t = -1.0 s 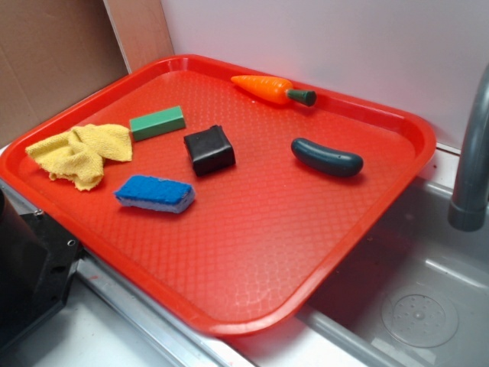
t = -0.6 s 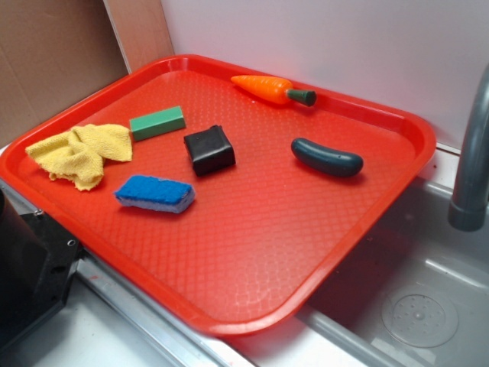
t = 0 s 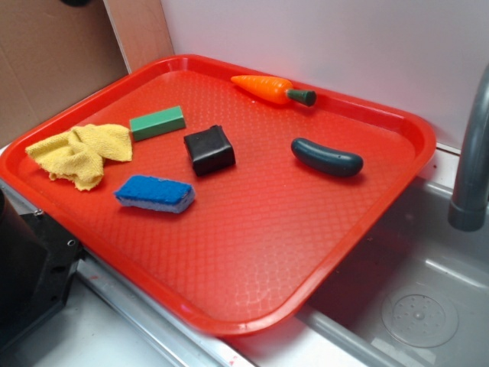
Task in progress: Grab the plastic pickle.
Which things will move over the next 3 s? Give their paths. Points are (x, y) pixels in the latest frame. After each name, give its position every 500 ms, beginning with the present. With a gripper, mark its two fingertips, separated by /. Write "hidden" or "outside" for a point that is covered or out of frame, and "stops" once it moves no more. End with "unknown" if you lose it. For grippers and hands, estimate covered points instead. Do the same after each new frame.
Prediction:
dark green plastic pickle: (327, 158) (327, 158) (327, 158) (327, 158) (322, 158) (298, 139) (258, 89)
robot's right gripper: outside (193, 13)/(191, 39) (270, 64)/(246, 99) (312, 116)/(286, 149) (327, 144)/(306, 173) (300, 133)/(288, 156) (211, 52)/(219, 69)

